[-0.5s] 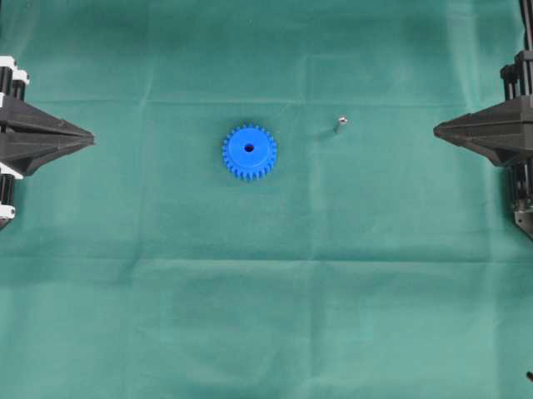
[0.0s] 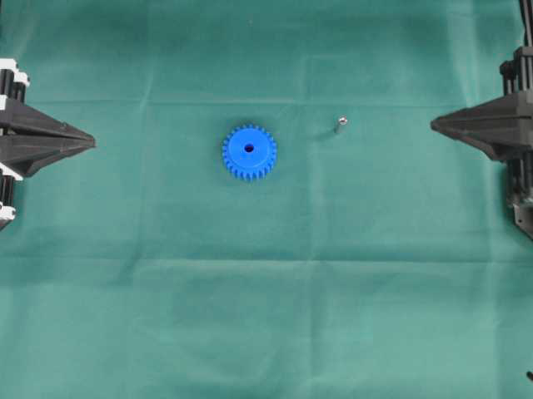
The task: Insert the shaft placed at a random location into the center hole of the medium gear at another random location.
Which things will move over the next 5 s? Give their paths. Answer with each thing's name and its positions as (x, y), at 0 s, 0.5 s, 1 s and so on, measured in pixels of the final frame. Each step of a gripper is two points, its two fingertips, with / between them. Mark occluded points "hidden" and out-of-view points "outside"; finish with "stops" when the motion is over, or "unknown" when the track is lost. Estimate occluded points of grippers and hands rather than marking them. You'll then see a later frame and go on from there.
small metal shaft: (341, 125) (341, 125) (341, 125) (341, 125) (340, 124) (340, 122) (339, 118) (326, 118) (284, 132) (252, 138) (249, 140)
robot's right gripper: (428, 124)/(428, 123) (361, 129)/(367, 89) (334, 130)/(345, 86) (330, 136)/(341, 97) (335, 120)/(337, 114) (335, 120)/(337, 114) (333, 113)/(335, 106) (327, 111)/(329, 104) (269, 130)/(270, 123) (242, 133)/(244, 126) (242, 137)/(243, 130)

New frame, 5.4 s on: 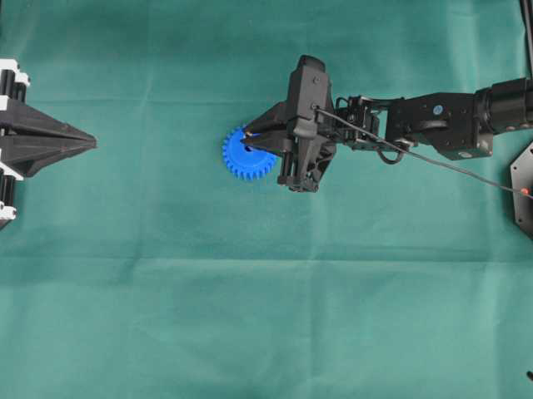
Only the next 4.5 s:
robot's right gripper: (238, 137)/(239, 130) (237, 137)/(238, 130) (234, 138)/(235, 131) (235, 137)/(236, 130) (242, 138)/(243, 131) (241, 138)/(242, 131) (240, 145)/(241, 138) (240, 149)/(242, 135) (234, 154)/(241, 113) (241, 153)/(247, 111)

